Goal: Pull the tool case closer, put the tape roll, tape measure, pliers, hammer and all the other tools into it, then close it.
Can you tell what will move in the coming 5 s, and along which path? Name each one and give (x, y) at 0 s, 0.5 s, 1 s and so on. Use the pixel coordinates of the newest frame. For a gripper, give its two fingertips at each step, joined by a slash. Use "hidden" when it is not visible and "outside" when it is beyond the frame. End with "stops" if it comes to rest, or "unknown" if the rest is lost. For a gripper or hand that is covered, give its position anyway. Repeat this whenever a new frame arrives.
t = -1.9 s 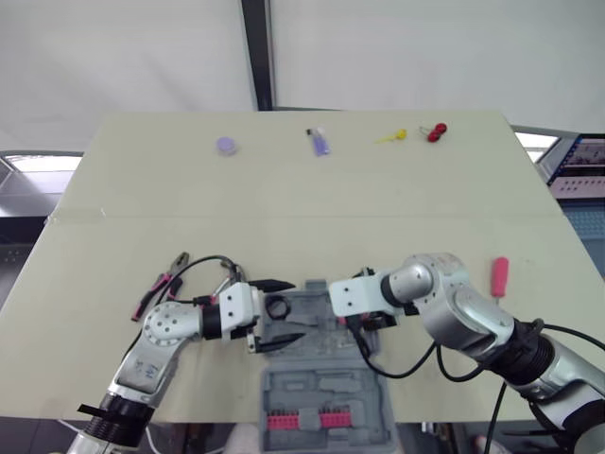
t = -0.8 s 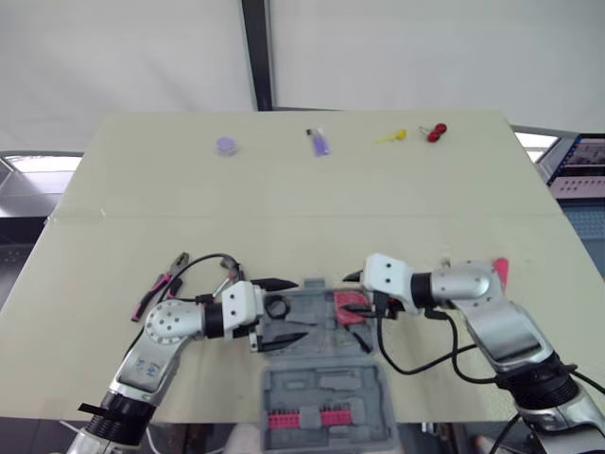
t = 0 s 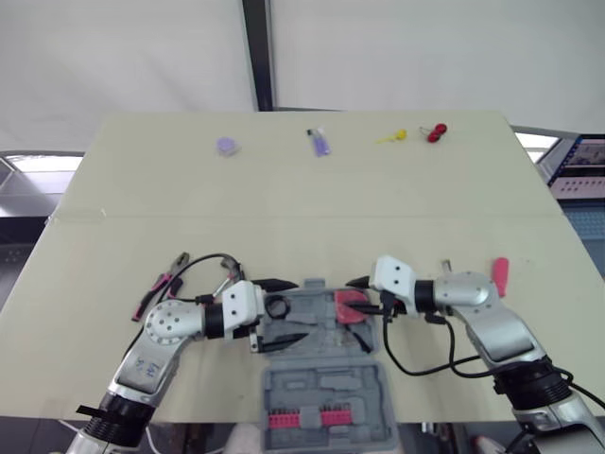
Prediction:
left gripper: (300, 285)/(310, 333) (299, 285)/(309, 333) (298, 285)/(308, 333) (292, 281)/(304, 329) (234, 273)/(257, 310) (79, 294)/(125, 307) (65, 301)/(112, 310) (71, 299)/(117, 307) (143, 268)/(180, 281) (154, 284)/(189, 283) (152, 286)/(185, 287)
right gripper: (345, 284)/(343, 304) (348, 292)/(347, 311) (349, 294)/(346, 313) (355, 288)/(352, 306) (417, 269)/(406, 284) (536, 284)/(504, 298) (542, 280)/(508, 293) (518, 267)/(487, 283) (395, 229)/(380, 264) (352, 239)/(348, 281) (351, 239)/(347, 284)

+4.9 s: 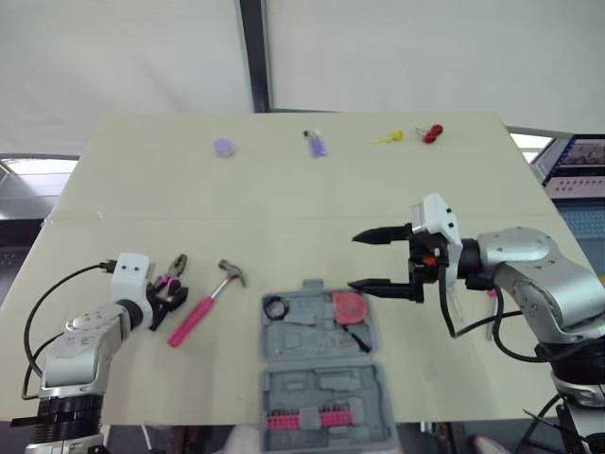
pink and black pliers: (164, 291) (163, 293) (151, 258) (241, 255) (265, 262) (273, 272) (280, 280) (288, 279) (295, 278) (307, 292) (317, 323)
left gripper: (151, 287)/(187, 288) (154, 285)/(177, 283) (144, 250)/(166, 249) (248, 243)/(256, 258) (276, 250)/(281, 269) (286, 260)/(289, 280) (292, 267)/(294, 290) (284, 265)/(288, 297) (275, 262)/(282, 304) (257, 289)/(261, 342) (234, 335)/(235, 395)
right gripper: (352, 239)/(347, 284) (349, 238)/(346, 286) (343, 225)/(340, 274) (327, 224)/(325, 272) (319, 236)/(316, 276) (312, 253)/(310, 282) (308, 266)/(306, 287) (314, 267)/(312, 287) (320, 268)/(319, 287) (331, 280)/(332, 301) (340, 306)/(343, 328)

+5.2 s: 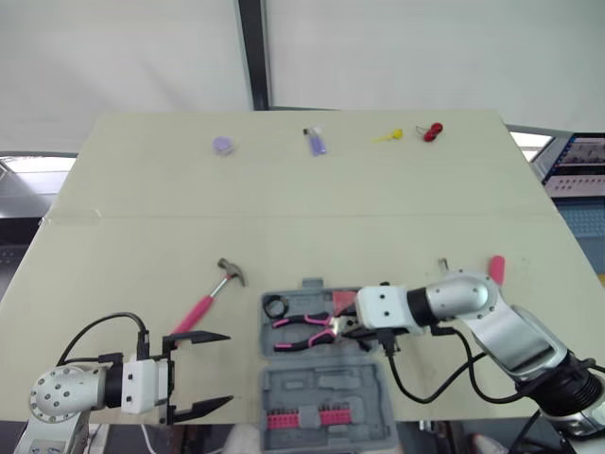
pink and black pliers: (315, 331) (309, 335) (305, 335) (304, 336) (304, 337) stops
left gripper: (232, 338)/(234, 396) (227, 330)/(233, 386) (226, 325)/(233, 381) (228, 324)/(236, 378) (230, 321)/(239, 375) (231, 318)/(240, 371) (233, 316)/(243, 368) (235, 315)/(245, 367) (236, 316)/(245, 367) (234, 319)/(245, 367) (138, 292)/(171, 317)
right gripper: (338, 315)/(341, 334) (333, 321)/(335, 340) (328, 321)/(331, 340) (327, 321)/(328, 341) (321, 310)/(325, 344) (308, 306)/(314, 338) (296, 322)/(298, 327) (292, 325)/(293, 329) (295, 323)/(296, 328) (304, 313)/(303, 323) (440, 277)/(418, 299)

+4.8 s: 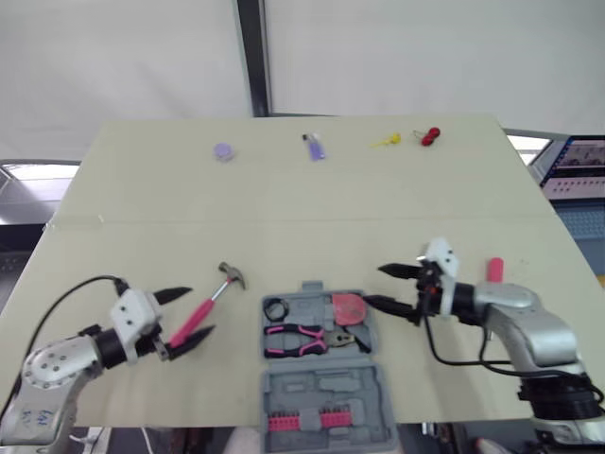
grey tool case: (324, 372) (324, 372) (324, 372) (324, 372) (324, 372) (325, 368) (328, 357) (330, 347) (330, 334) (328, 328) (328, 327)
pink tape measure: (350, 308) (350, 308) (350, 308) (350, 308) (350, 308) (351, 305) (354, 298) (357, 290) (360, 280) (359, 276) (357, 275)
black tape roll: (276, 307) (276, 307) (276, 307) (276, 307) (276, 307) (278, 304) (282, 295) (287, 285) (291, 274) (290, 270) (289, 269)
pink and black pliers: (306, 340) (306, 340) (306, 340) (306, 340) (306, 340) (308, 336) (312, 326) (315, 316) (318, 304) (317, 299) (315, 298)
left gripper: (193, 288)/(216, 325) (57, 298)/(104, 305) (30, 313)/(80, 313) (115, 333)/(146, 335) (200, 354)/(212, 356) (254, 361)/(255, 364) (264, 348)/(265, 351) (273, 335)/(275, 338) (279, 319)/(281, 322) (279, 314)/(281, 317) (278, 314)/(280, 316)
right gripper: (377, 269)/(362, 298) (534, 288)/(501, 300) (571, 303)/(531, 308) (504, 325)/(479, 329) (437, 346)/(427, 351) (394, 356)/(393, 359) (388, 346)/(387, 350) (381, 337)/(380, 340) (376, 325)/(375, 328) (374, 320)/(373, 323) (373, 318)/(372, 321)

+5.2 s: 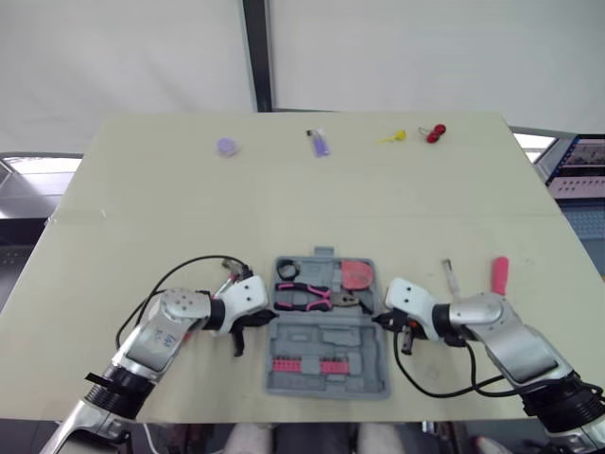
left gripper: (277, 314)/(279, 316) (278, 313)/(280, 315) (278, 314)/(280, 315) (278, 314)/(280, 316) (279, 315)/(281, 317) (273, 316)/(275, 319) (265, 311)/(267, 314) (195, 275)/(214, 281) (66, 263)/(111, 270) (57, 264)/(101, 268) (185, 244)/(213, 268)
right gripper: (372, 318)/(372, 321) (372, 315)/(372, 318) (373, 316)/(372, 319) (374, 317)/(373, 320) (374, 318)/(373, 320) (381, 317)/(380, 320) (392, 311)/(391, 314) (469, 286)/(453, 290) (577, 275)/(537, 282) (586, 266)/(544, 272) (532, 265)/(491, 270)

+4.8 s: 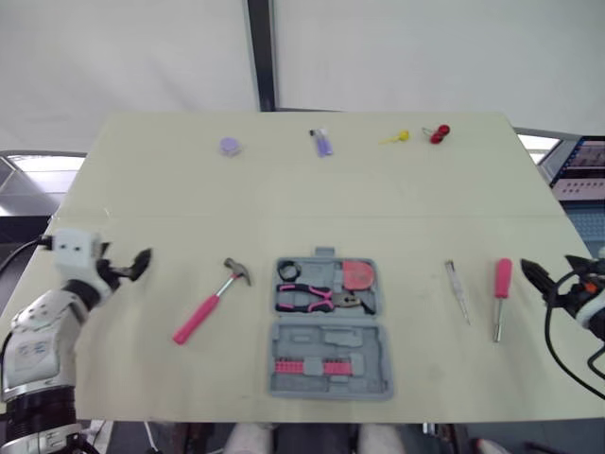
clear tester screwdriver: (454, 289) (454, 289) (454, 289) (453, 288) (451, 281) (437, 281) (378, 306) (328, 329) (320, 330) (318, 329) (314, 329)
left gripper: (110, 242)/(151, 249) (299, 246)/(305, 296) (331, 247)/(333, 306) (326, 243)/(329, 305) (325, 242)/(328, 304) (317, 248)/(322, 309) (281, 280)/(291, 337) (248, 312)/(263, 364) (238, 330)/(257, 380) (235, 327)/(256, 376) (233, 326)/(256, 374)
right gripper: (565, 255)/(521, 259) (483, 280)/(445, 286) (471, 288)/(435, 290) (466, 284)/(431, 285) (458, 278)/(437, 280) (441, 278)/(431, 281) (380, 301)/(375, 308) (327, 323)/(327, 333) (316, 325)/(316, 335) stops

